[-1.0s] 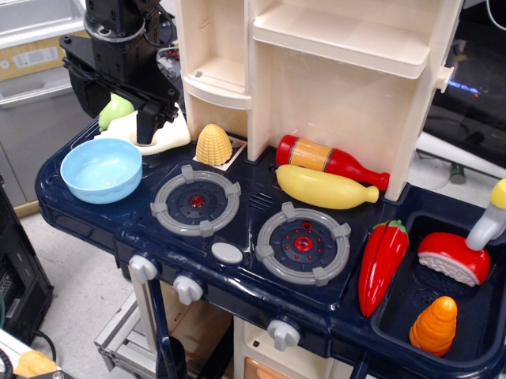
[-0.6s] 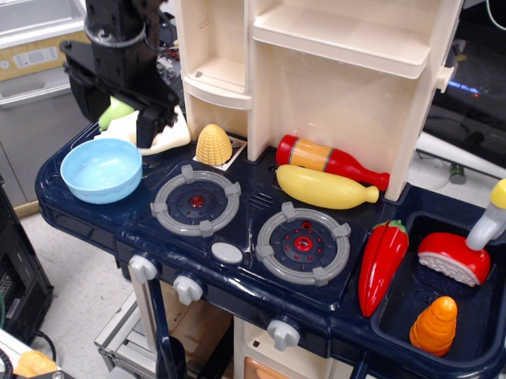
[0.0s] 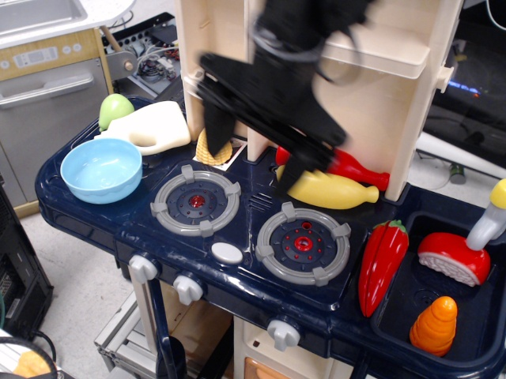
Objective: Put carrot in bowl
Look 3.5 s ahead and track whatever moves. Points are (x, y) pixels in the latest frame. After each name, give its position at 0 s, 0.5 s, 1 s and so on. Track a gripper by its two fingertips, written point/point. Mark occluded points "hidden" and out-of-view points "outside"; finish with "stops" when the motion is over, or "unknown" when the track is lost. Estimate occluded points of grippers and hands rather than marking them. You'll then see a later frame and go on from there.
orange toy carrot: (435, 327) (435, 327) (435, 327) (435, 327) (440, 328) (378, 257) (247, 177) (140, 145)
black robot gripper: (214, 155)/(280, 194) (312, 227)/(382, 251) (410, 298)/(484, 309) (419, 318)/(492, 326) (425, 334)/(470, 333) (361, 256)/(406, 262) (229, 174)/(271, 186) (120, 141)/(157, 156)

